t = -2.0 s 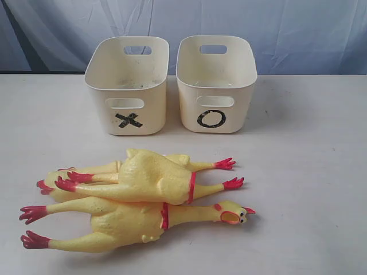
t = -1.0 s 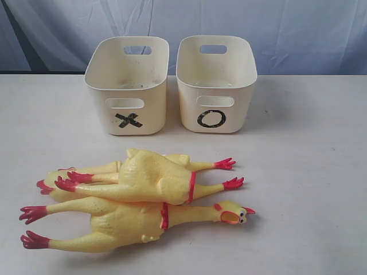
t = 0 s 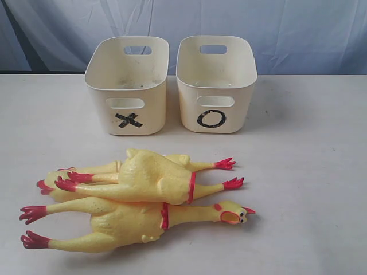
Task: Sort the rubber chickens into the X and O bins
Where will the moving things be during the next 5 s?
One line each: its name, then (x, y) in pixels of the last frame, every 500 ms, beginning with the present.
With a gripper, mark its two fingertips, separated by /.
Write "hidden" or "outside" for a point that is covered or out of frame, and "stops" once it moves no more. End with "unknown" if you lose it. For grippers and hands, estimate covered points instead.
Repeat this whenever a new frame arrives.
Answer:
robot's left gripper: outside outside outside outside outside (28, 101)/(28, 101) (63, 101)/(63, 101) (78, 142)/(85, 164) (82, 154)/(77, 186) (100, 156)/(101, 185) (103, 161)/(106, 194)

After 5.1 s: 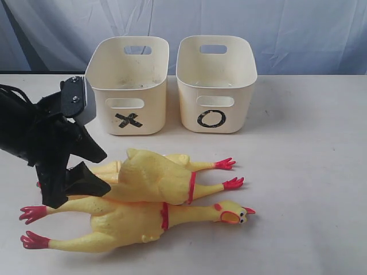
headless rubber chicken body: (143, 179) (143, 179) (143, 179) (143, 179) (143, 177) (143, 166) (142, 125) (137, 63) (134, 26) (139, 27) (138, 42)
robot's left gripper: (105, 161)/(108, 193) (110, 176)/(111, 209) (114, 181)/(116, 213) (115, 183)/(117, 206) (116, 191)/(116, 198) (116, 182)/(116, 189) (120, 144)/(121, 150) (118, 60)/(122, 64) (128, 37)/(132, 40) (138, 44)/(142, 46) (132, 52)/(135, 53)

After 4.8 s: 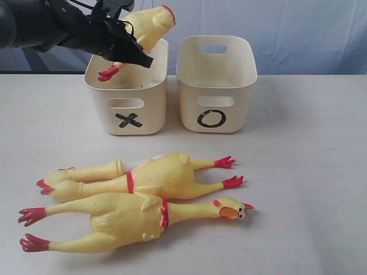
headless rubber chicken body: (140, 36) (135, 51) (136, 66) (135, 87) (135, 92) stops
robot's left gripper: (137, 49)/(141, 51) (127, 61)/(130, 62) (129, 79)/(132, 81) (124, 78)/(140, 85) (122, 66)/(142, 75) (126, 32)/(127, 32) (123, 73)/(123, 73) (85, 145)/(85, 145) (89, 168)/(89, 169) (99, 156)/(97, 176) (102, 151)/(100, 171)

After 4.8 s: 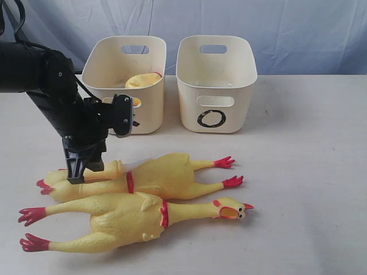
rubber chicken head with white tube: (90, 173) (90, 173) (90, 173) (90, 173) (90, 173) (89, 170) (85, 158) (91, 113) (115, 51) (126, 35) (123, 54)
robot's left gripper: (102, 152)/(100, 171) (103, 156)/(100, 175) (105, 160)/(103, 178) (104, 159)/(102, 178) (105, 165)/(103, 183) (103, 167)/(101, 178) (100, 156)/(98, 166) (93, 125)/(94, 135) (124, 13)/(132, 21) (131, 15)/(138, 21) (127, 46)/(134, 51)

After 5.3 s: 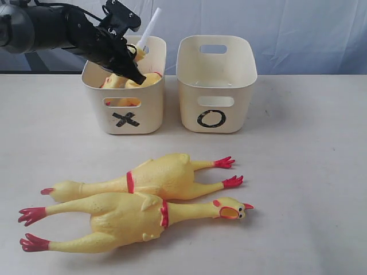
rubber chicken head with white tube: (125, 65) (133, 73) (142, 80) stops
robot's left gripper: (129, 62)/(135, 67) (125, 61)/(139, 72) (122, 57)/(141, 73) (114, 23)/(130, 37) (103, 36)/(104, 37) (65, 27)/(66, 28) outside outside outside outside outside
robot's right gripper: outside outside outside outside outside outside outside outside outside (306, 161)/(308, 159) (254, 202)/(265, 171)

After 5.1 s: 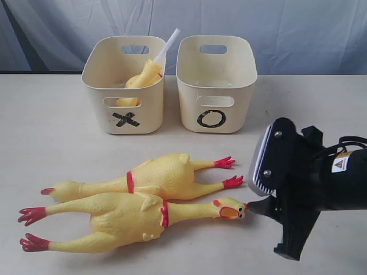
whole yellow rubber chicken: (128, 220) (128, 220) (128, 220) (128, 219) (128, 219) (126, 225) (118, 250) (106, 218) (106, 173) (100, 97) (129, 1)
robot's right gripper: (249, 209)/(258, 177) (243, 218)/(247, 186) (228, 224)/(231, 193) (216, 217)/(219, 189) (216, 218)/(219, 193) (217, 212)/(218, 201) (217, 226)/(218, 219) (208, 217)/(211, 212) (206, 210)/(210, 206) (199, 138)/(204, 136) (214, 54)/(219, 55)

